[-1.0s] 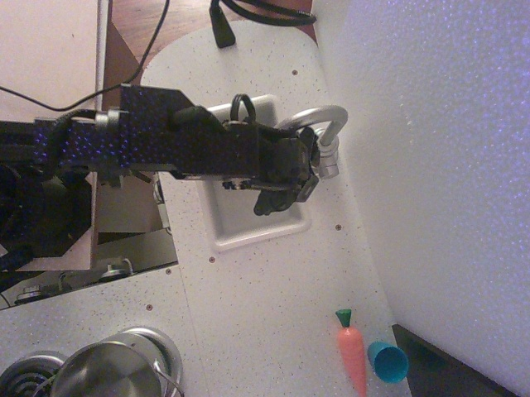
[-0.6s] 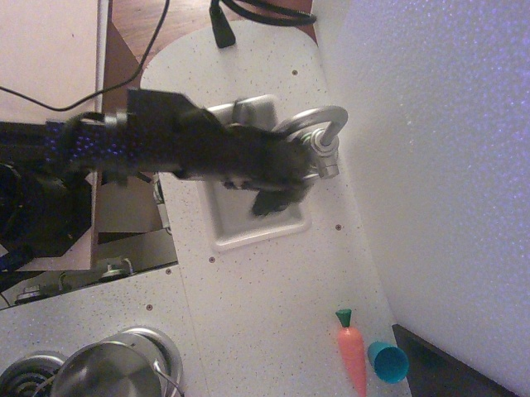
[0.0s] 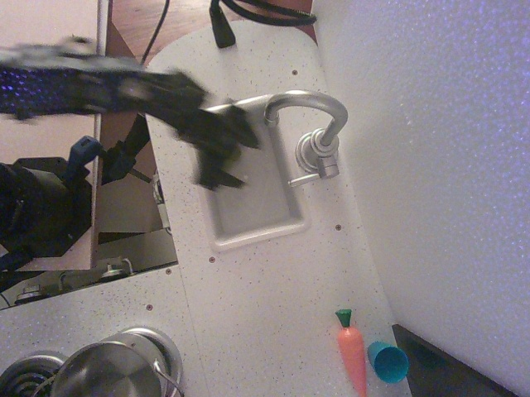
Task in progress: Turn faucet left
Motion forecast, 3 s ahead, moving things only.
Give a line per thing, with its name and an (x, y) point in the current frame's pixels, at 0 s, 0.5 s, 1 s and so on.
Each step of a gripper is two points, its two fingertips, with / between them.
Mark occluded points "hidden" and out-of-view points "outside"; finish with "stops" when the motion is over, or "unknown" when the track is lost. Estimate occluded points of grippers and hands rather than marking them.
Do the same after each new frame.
black robot gripper: (245, 184)/(258, 147) (233, 208)/(251, 172) (259, 232)/(274, 187) (234, 193)/(248, 152) (253, 172)/(264, 137) (242, 203)/(257, 166) (255, 190)/(267, 150)

